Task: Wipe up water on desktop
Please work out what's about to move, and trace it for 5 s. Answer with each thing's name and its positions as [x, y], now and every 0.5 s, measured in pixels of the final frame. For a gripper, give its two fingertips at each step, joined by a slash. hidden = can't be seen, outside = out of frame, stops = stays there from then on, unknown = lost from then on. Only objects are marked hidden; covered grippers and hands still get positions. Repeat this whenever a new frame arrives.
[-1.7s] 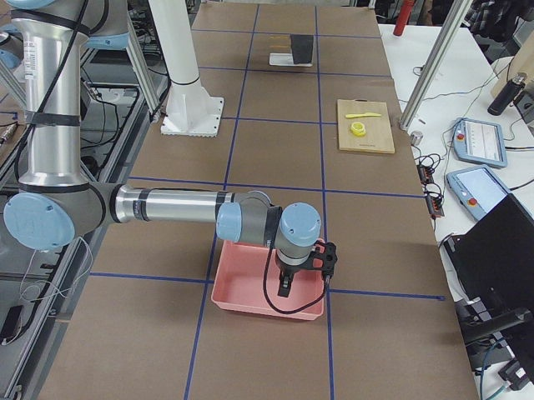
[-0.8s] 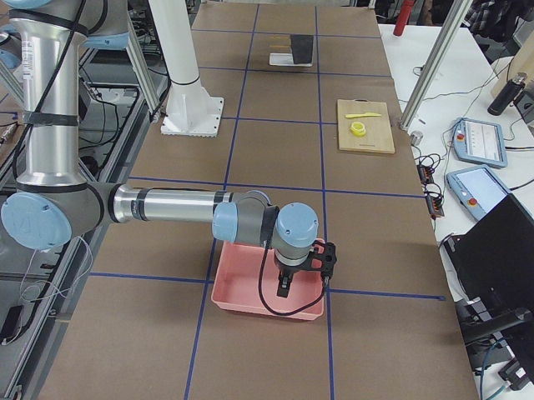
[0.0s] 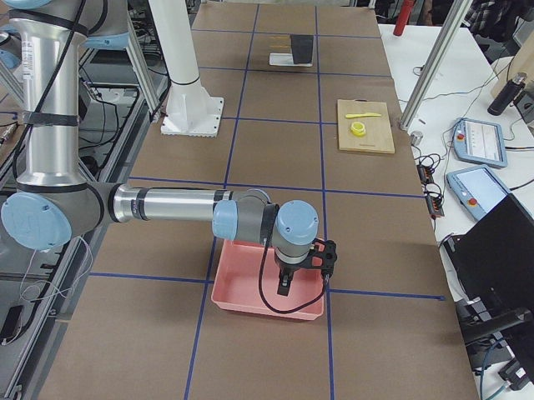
robot's left gripper: outside/[298, 2] outside/[298, 2] outside/[299, 2] outside/[299, 2] outside/[299, 1] outside/[301, 0] outside outside/[312, 1] [308, 12]/[311, 16] [304, 26]/[307, 30] [301, 33]/[303, 37]
robot's right gripper: [290, 256]/[284, 287] [290, 256]/[285, 286] [291, 255]/[286, 285] [291, 255]/[286, 285] [292, 254]/[287, 284] [293, 254]/[287, 284] [292, 254]/[287, 285] [291, 253]/[286, 284] [295, 248]/[292, 278] stops

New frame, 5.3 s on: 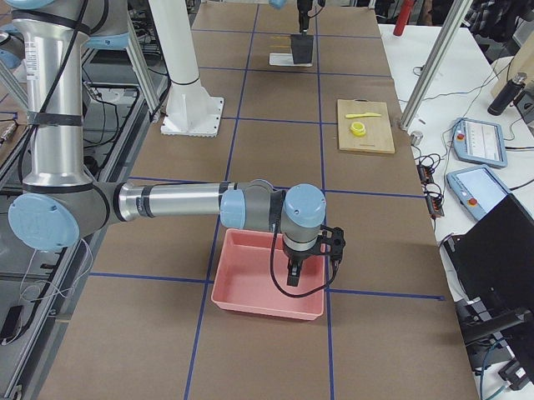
dark grey cloth: [302, 48] [302, 48] [303, 44] [304, 39] [304, 33] [311, 38] [318, 44] hidden hidden [299, 77] [289, 89]
robot's left gripper: [300, 35]/[302, 39] [299, 38]/[301, 40] [299, 39]/[300, 39] [299, 36]/[299, 36] [304, 22]/[304, 22] [317, 19]/[317, 19] [320, 32]/[320, 32] [314, 48]/[314, 48] [303, 62]/[304, 62] [300, 72]/[301, 72] [292, 81]/[293, 81]
robot's right gripper: [297, 249]/[293, 279] [298, 247]/[294, 277] [298, 246]/[295, 276] [302, 241]/[298, 271] [303, 238]/[299, 268] [306, 225]/[305, 254] [316, 163]/[324, 187] [312, 114]/[326, 133] [295, 94]/[312, 108] [274, 88]/[291, 99] [270, 87]/[286, 98]

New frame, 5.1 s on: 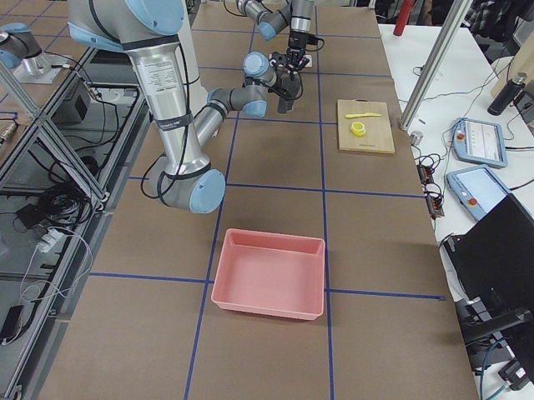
dark grey cloth: [287, 92] [286, 92] [284, 92] [285, 96] [293, 112] [302, 128] [310, 146] [315, 171] [303, 178] [290, 186] [272, 175]
robot's left gripper: [290, 82]/[291, 82] [287, 83]/[287, 83] [286, 83]/[287, 83] [287, 83]/[287, 83] [286, 82]/[289, 83] [301, 60]/[314, 61] [321, 41]/[330, 41] [327, 25]/[329, 28] [327, 18]/[326, 23] [322, 16]/[322, 22] [322, 15]/[322, 21]
robot's right gripper: [270, 87]/[286, 98] [271, 88]/[285, 98] [274, 90]/[283, 97] [278, 93]/[279, 94] [280, 93]/[280, 93] [294, 106]/[294, 106] [310, 139]/[310, 139] [319, 178]/[319, 178] [312, 198]/[312, 198] [289, 188]/[290, 188] [265, 162]/[266, 163]

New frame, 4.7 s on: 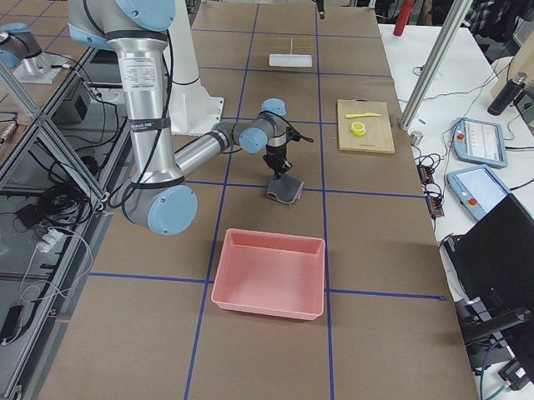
dark grey cloth: [285, 189] [261, 165] [270, 169] [284, 175] [299, 180] [304, 182] [280, 177] [257, 172] [256, 171] [276, 173] [296, 174]
robot's right gripper: [278, 178]/[278, 178] [256, 154]/[256, 154] [260, 154]/[260, 154] [292, 168]/[292, 168] [315, 174]/[316, 174] [308, 175]/[309, 175] [270, 168]/[271, 169] [243, 165]/[243, 165] [261, 156]/[262, 157] [291, 166]/[292, 166] [310, 168]/[311, 169]

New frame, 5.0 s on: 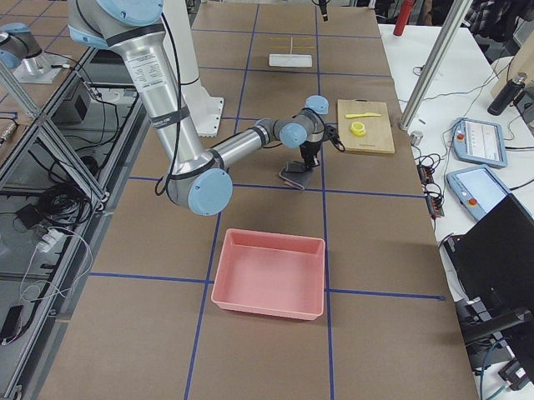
dark grey cloth: [296, 174] [305, 163] [314, 152] [299, 182] [282, 216] [268, 245] [264, 264] [264, 270] stops
robot's left gripper: [323, 17]/[324, 23] [323, 17]/[324, 24] [323, 17]/[324, 24] [322, 17]/[323, 24] [321, 18]/[322, 25] [321, 18]/[322, 25] [320, 19]/[321, 26] [316, 17]/[316, 25] [308, 6]/[305, 15] outside/[298, 3] outside/[296, 4]
robot's right gripper: [310, 169]/[310, 169] [328, 157]/[329, 158] [318, 141]/[318, 141] [302, 165]/[302, 165] [280, 216]/[280, 216] [268, 244]/[268, 244] [265, 243]/[269, 255] [282, 231]/[293, 254] [293, 248]/[303, 273] [292, 251]/[297, 280] [294, 244]/[296, 274]

